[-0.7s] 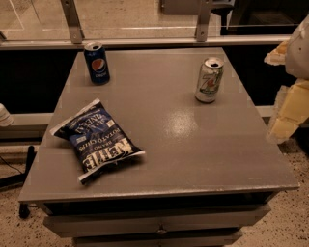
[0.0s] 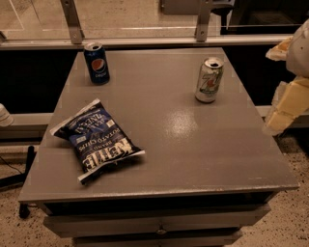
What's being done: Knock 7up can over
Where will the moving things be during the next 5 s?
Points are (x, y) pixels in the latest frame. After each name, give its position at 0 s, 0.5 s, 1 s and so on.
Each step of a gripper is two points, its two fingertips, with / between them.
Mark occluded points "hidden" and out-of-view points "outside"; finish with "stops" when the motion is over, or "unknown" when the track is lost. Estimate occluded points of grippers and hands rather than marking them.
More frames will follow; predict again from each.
white and green 7up can: (210, 80) (210, 80) (210, 80) (210, 80) (210, 80) (210, 80) (210, 81) (210, 81) (210, 79) (211, 95) (218, 112)
robot gripper with yellow fingers: (267, 132)/(267, 55) (250, 117)/(263, 56) (233, 102)/(259, 57) (220, 100)/(244, 68) (213, 100)/(232, 72) (210, 93)/(220, 74) (211, 90)/(217, 75) (213, 89)/(216, 74) (214, 88)/(215, 68) (220, 103)/(212, 79) (232, 120)/(211, 96)

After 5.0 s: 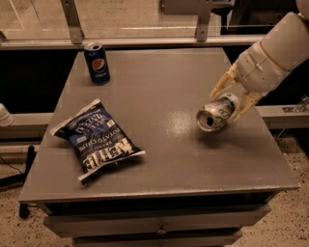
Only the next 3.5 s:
white and green 7up can: (218, 112) (218, 118) (218, 123) (216, 126) (214, 125) (209, 123) (203, 120) (200, 118)
robot gripper with yellow fingers: (232, 120)/(211, 96) (233, 126)/(209, 104) (234, 131)/(206, 112) (242, 136)/(199, 108) (259, 142)/(194, 97) (266, 144)/(201, 87) (270, 136)/(230, 70) (275, 123)/(258, 55)

